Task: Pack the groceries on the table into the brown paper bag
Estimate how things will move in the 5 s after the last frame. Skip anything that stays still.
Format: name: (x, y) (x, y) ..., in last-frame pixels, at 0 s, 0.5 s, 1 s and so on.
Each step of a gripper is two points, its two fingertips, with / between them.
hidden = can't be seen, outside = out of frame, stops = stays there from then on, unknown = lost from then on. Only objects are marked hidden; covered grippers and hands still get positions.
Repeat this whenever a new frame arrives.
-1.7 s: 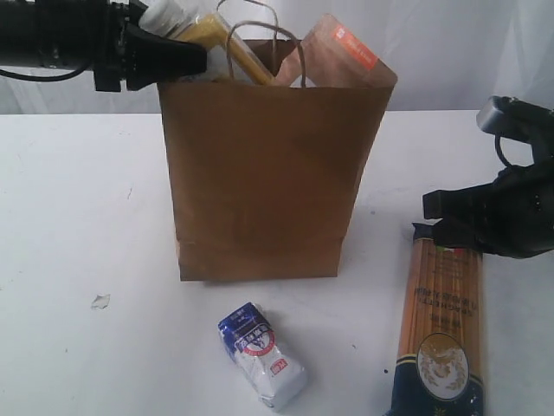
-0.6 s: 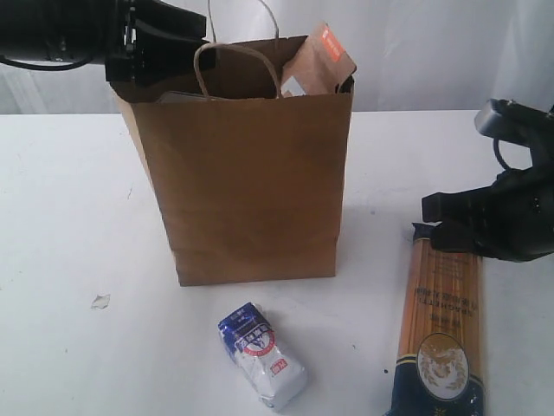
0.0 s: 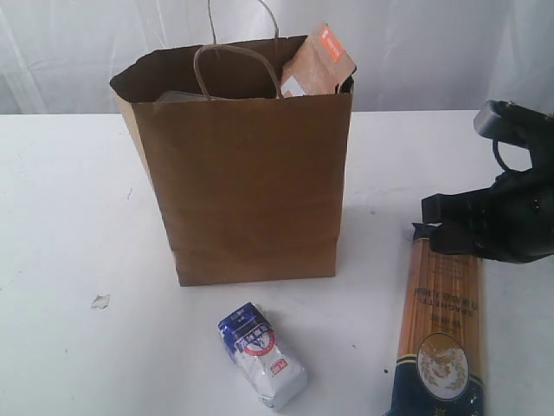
spaghetti packet: (442, 328) (442, 328) (442, 328) (442, 328) (442, 328) (442, 328) (442, 328) (442, 328) (451, 328) (499, 310) (506, 184)
robot's right gripper: (434, 243)/(434, 243) (456, 253)/(456, 253) (495, 267)/(495, 267) (482, 301)/(482, 301) (441, 294)/(511, 292) (415, 238)/(488, 251) (404, 244)/(475, 258) (414, 256)/(483, 267) (415, 265)/(466, 274) (457, 239)/(483, 234) (492, 134)/(522, 127)

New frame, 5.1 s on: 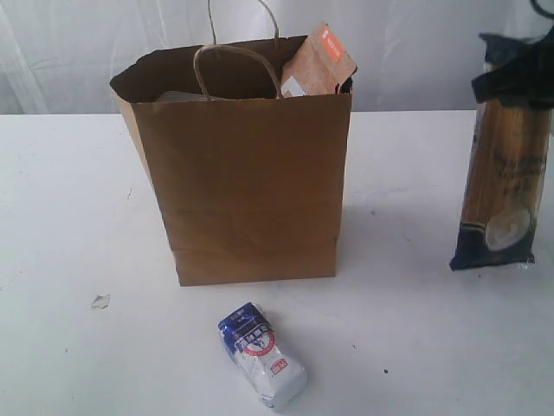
spaghetti packet: (505, 158) (419, 13) (312, 7) (235, 2) (240, 9) (225, 20) (221, 37) (224, 46) (222, 47) (209, 49) (187, 54)
robot's right gripper: (505, 97)/(536, 89) outside outside outside outside outside outside outside outside (179, 13)/outside (178, 35)/(193, 22)

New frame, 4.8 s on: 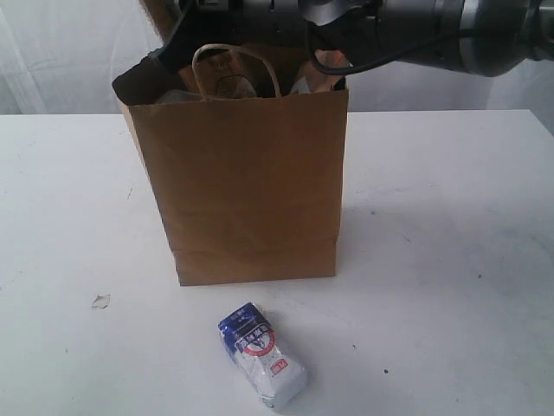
spaghetti packet: (201, 50) (166, 59) (138, 68) (138, 74) stops
blue and white salt packet: (263, 356) (263, 356) (263, 356) (263, 356) (263, 356) (263, 356) (263, 356) (263, 356) (264, 353) (266, 347) (238, 368)
robot's right gripper: (179, 32)/(193, 19) (177, 86)/(190, 73) (198, 93)/(211, 81) (201, 29)/(216, 16) outside (427, 126)/(427, 126) (521, 353)/(522, 352) (311, 372)/(368, 341) (226, 379)/(280, 347) (259, 371)/(292, 347) (177, 372)/(219, 353)

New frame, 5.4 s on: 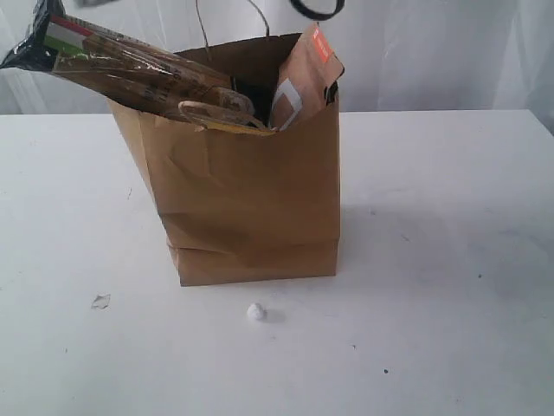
blue and white salt packet: hidden (195, 17) (202, 53) (234, 114) stops
robot's right gripper: outside (175, 14)/(215, 1) (203, 69)/(236, 51) (231, 70)/(264, 30) outside outside outside outside outside (428, 307)/(428, 307) (226, 309)/(249, 295)

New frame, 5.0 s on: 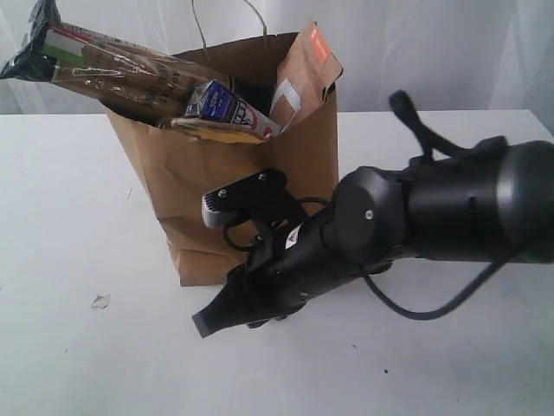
small white garlic clove: hidden hidden hidden hidden hidden (364, 405) hidden hidden (241, 75) (282, 117) hidden
robot's right gripper: (226, 309)/(249, 295) (220, 318)/(243, 304) (243, 318)/(265, 302) (253, 313)/(257, 310) (274, 330)/(278, 328) (320, 391)/(324, 388) (323, 389)/(326, 385) (167, 79)/(171, 77) (243, 65)/(246, 64) (263, 96)/(284, 89) (548, 5)/(548, 5)

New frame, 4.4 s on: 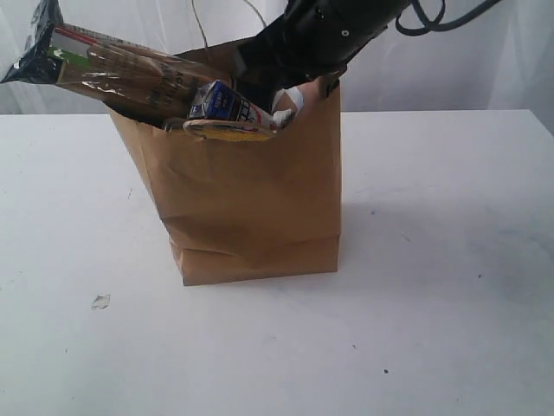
robot's right gripper: (262, 86)/(279, 81) (506, 17)/(506, 16) outside outside outside outside outside outside stops

